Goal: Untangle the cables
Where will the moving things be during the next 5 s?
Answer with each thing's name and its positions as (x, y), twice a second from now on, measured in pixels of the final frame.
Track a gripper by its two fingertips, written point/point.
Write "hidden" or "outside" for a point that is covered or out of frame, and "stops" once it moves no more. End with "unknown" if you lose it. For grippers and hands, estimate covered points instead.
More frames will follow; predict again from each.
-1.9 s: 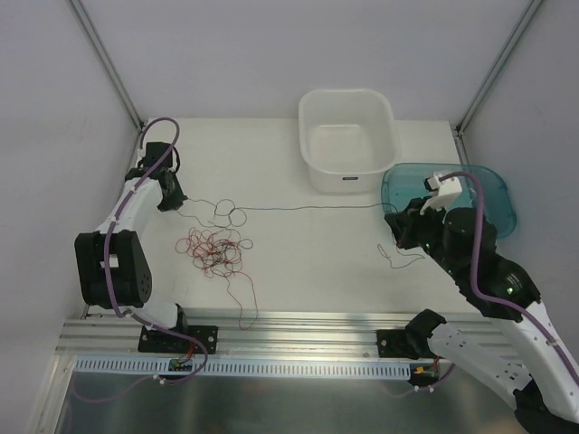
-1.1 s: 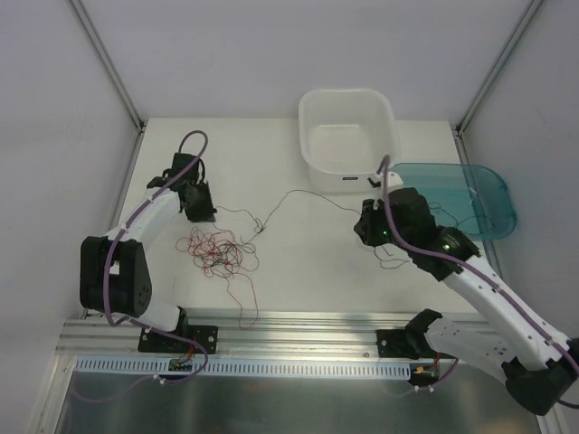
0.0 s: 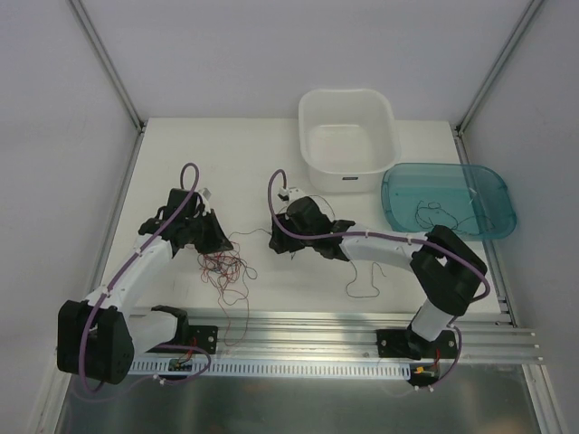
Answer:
robot's left gripper: (232, 246)/(232, 246) (233, 246)/(234, 245) (235, 246)/(236, 246) (235, 246)/(236, 246) (236, 245)/(236, 245) (236, 245)/(236, 245) (236, 245)/(236, 245) (236, 245)/(236, 245) (236, 246)/(236, 245) (232, 247)/(233, 246) (228, 262)/(229, 261)
robot's right gripper: (270, 244)/(282, 241) (271, 237)/(277, 236) (276, 236)/(278, 236) (273, 233)/(273, 233) (303, 234)/(303, 234) (300, 234)/(305, 233) (267, 240)/(279, 237) (271, 248)/(282, 245) (274, 246)/(274, 246) (289, 240)/(289, 240) (294, 238)/(294, 238)

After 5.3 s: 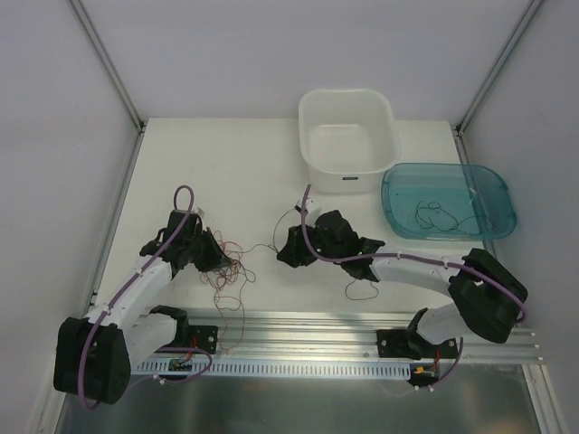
thin black cable: (301, 251) (301, 252) (301, 252) (301, 252) (307, 248) (310, 248) (305, 252) (302, 258) (301, 263) stops
robot's left gripper: (230, 262)/(231, 261) (232, 262)/(233, 262) (233, 262)/(234, 262) (235, 264)/(236, 263) (235, 259)/(236, 259) (238, 256)/(238, 256) (225, 258)/(247, 251) (257, 243)/(277, 253) (282, 251)/(294, 261) (290, 257)/(290, 257) (292, 257)/(292, 258)
robot's right gripper: (277, 256)/(285, 251) (276, 261)/(285, 258) (275, 256)/(284, 253) (276, 252)/(278, 252) (298, 246)/(298, 246) (304, 243)/(304, 243) (303, 245)/(303, 245) (297, 252)/(297, 252) (291, 255)/(291, 255) (294, 255)/(294, 255) (301, 251)/(305, 249)

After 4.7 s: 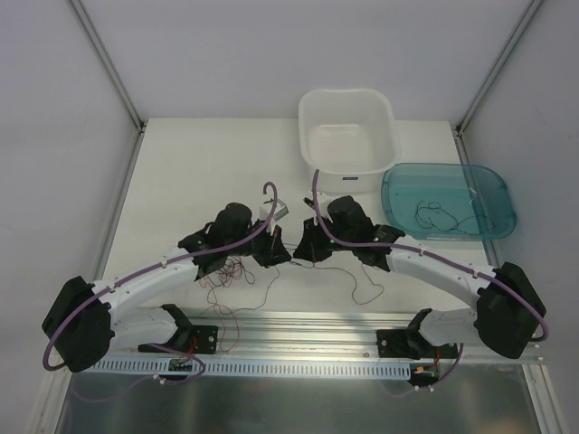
robot's left gripper: (290, 256)/(291, 256) (292, 257)/(292, 257) (290, 252)/(291, 252) (290, 252)/(291, 252) (290, 252)/(291, 252) (289, 253)/(290, 253) (289, 253)/(289, 253) (277, 250)/(278, 250) (273, 252)/(283, 256) (288, 253)/(292, 254) (287, 253)/(288, 253)
robot's right gripper: (295, 254)/(295, 254) (299, 252)/(304, 251) (301, 246)/(306, 245) (294, 249)/(299, 248) (292, 247)/(296, 246) (291, 244)/(296, 242) (291, 244)/(291, 244) (303, 244)/(303, 244) (310, 246)/(310, 246) (302, 247)/(302, 247) (302, 248)/(302, 248)

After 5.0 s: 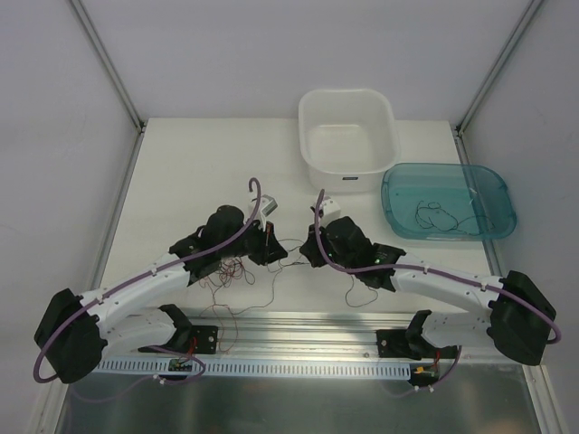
robot's left gripper: (287, 253)/(287, 253) (282, 261)/(282, 261) (253, 253)/(275, 256) (280, 261)/(297, 269) (288, 247)/(301, 251) (286, 246)/(286, 246) (288, 251)/(289, 252) (280, 256)/(281, 256) (281, 250)/(281, 250) (278, 245)/(279, 245) (236, 196)/(237, 196)
robot's right gripper: (302, 248)/(302, 248) (309, 246)/(309, 246) (317, 241)/(317, 241) (316, 237)/(316, 237) (311, 237)/(311, 237) (321, 238)/(321, 238) (316, 254)/(333, 247) (313, 271)/(326, 256) (302, 283)/(313, 268) (296, 270)/(304, 258) (302, 269)/(302, 269)

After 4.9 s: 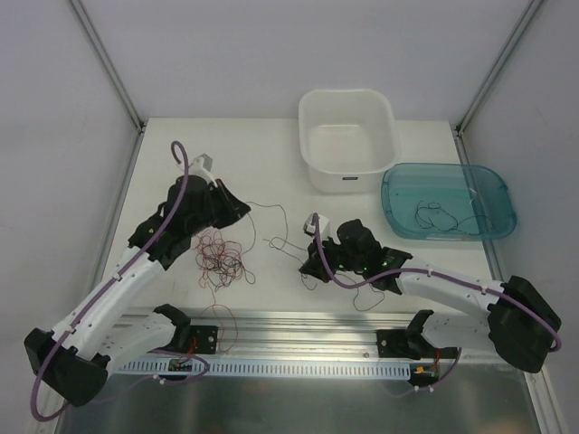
thin black cable: (300, 258) (296, 251) (309, 268) (308, 268) (309, 269) (309, 269) (309, 272) stops
robot's left gripper: (248, 207)/(249, 206) (193, 205)/(202, 199) (206, 232)/(224, 222) (252, 253)/(269, 256) (289, 265)/(302, 271) (306, 269)/(307, 270) (300, 260)/(300, 261) (301, 266)/(301, 266) (303, 270)/(304, 270) (303, 276)/(303, 277) (307, 276)/(308, 277)
robot's right gripper: (300, 269)/(300, 269) (315, 261)/(315, 261) (314, 259)/(314, 259) (313, 254)/(313, 254) (313, 245)/(313, 245) (313, 244)/(313, 244) (315, 254)/(315, 254) (310, 256)/(310, 256) (307, 257)/(307, 257) (303, 260)/(303, 260) (296, 259)/(305, 255)

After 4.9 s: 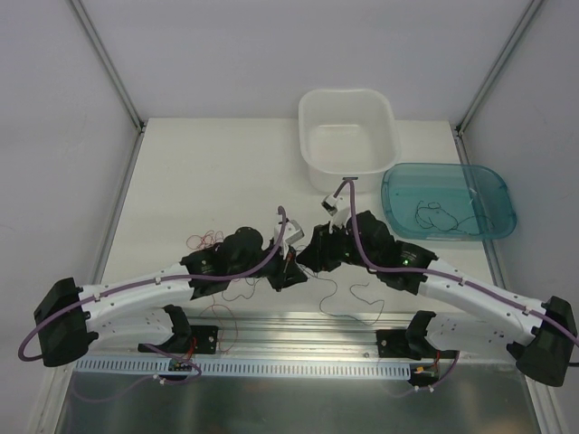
thin black cable: (310, 276) (315, 276) (315, 276) (315, 276) (315, 276) (316, 276) (316, 276) (316, 278) (319, 282) stops
robot's left gripper: (307, 276)/(307, 276) (313, 271)/(313, 271) (313, 270)/(314, 271) (313, 270)/(314, 271) (313, 268)/(313, 269) (295, 263)/(309, 282) (295, 245)/(308, 269) (314, 264)/(321, 279) (308, 273)/(312, 280) (314, 278)/(317, 283) (306, 269)/(307, 270)
robot's right gripper: (296, 259)/(302, 256) (315, 247)/(333, 240) (328, 259)/(336, 258) (322, 254)/(327, 254) (315, 260)/(318, 260) (324, 255)/(324, 255) (319, 264)/(319, 264) (314, 267)/(314, 267) (310, 268)/(310, 268) (316, 254)/(316, 254) (338, 253)/(338, 253)

